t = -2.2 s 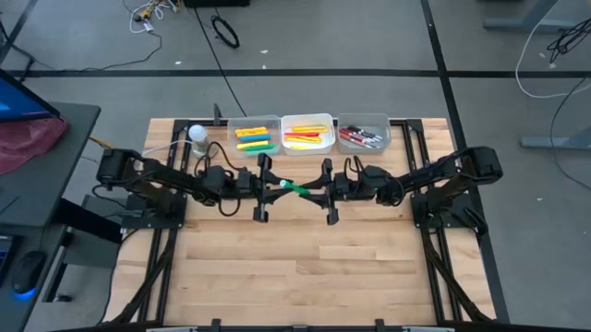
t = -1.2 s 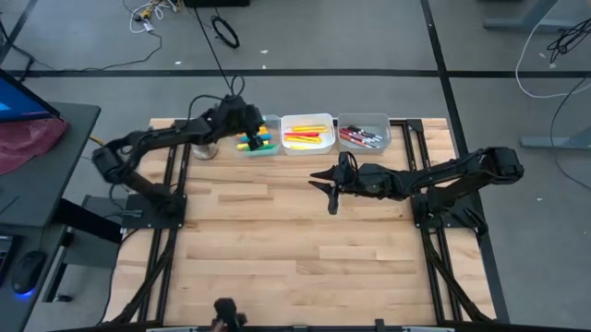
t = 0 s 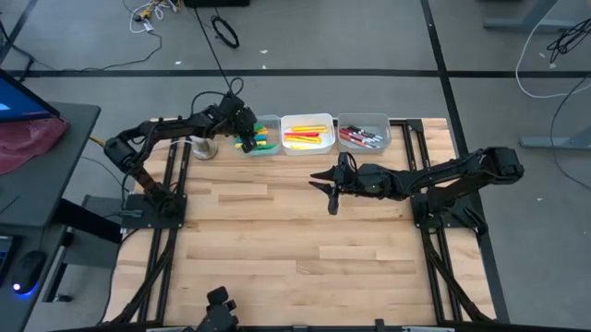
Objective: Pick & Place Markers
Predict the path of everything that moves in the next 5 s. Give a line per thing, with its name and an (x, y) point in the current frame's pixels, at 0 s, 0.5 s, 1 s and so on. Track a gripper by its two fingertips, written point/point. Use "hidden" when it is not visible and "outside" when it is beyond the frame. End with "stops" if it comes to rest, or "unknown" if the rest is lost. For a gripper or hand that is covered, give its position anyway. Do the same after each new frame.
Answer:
green marker: (250, 134) (249, 136) (251, 135) (249, 137) (254, 136) (259, 136) stops
robot's left gripper: (254, 127)/(257, 134) (254, 129)/(256, 132) (255, 125)/(255, 125) (261, 128)/(261, 128) (260, 143)/(260, 143) (263, 143)/(263, 143) (265, 134)/(265, 134) (264, 130)/(264, 130) (268, 136)/(268, 136) (262, 143)/(262, 143) (258, 136)/(258, 136)

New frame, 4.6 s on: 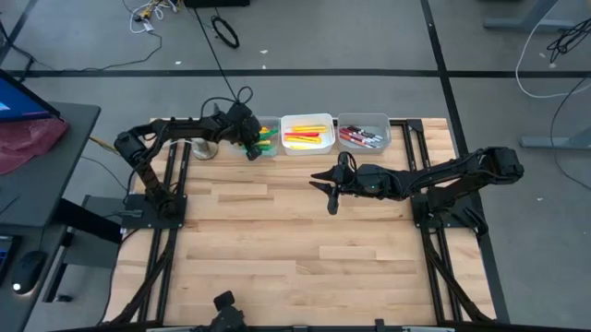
robot's left gripper: (259, 141)/(259, 141) (258, 136)/(258, 136) (258, 133)/(258, 133) (259, 128)/(259, 128) (255, 144)/(255, 145) (261, 168)/(261, 169) (263, 164)/(263, 165) (263, 164)/(263, 165) (263, 163)/(263, 164) (248, 157)/(248, 157) (238, 176)/(238, 176)
robot's right gripper: (310, 182)/(311, 176) (310, 182)/(311, 176) (310, 182)/(311, 176) (310, 182)/(311, 176) (331, 188)/(331, 186) (361, 195)/(361, 194) (370, 202)/(370, 201) stops

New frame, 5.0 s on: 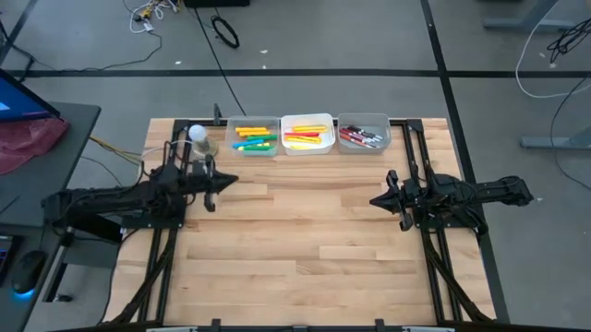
robot's left gripper: (238, 176)/(238, 176) (235, 185)/(235, 185) (230, 187)/(230, 188) (231, 189)/(231, 189) (230, 188)/(230, 189) (230, 198)/(230, 199) (230, 192)/(230, 193) (230, 198)/(230, 198) stops

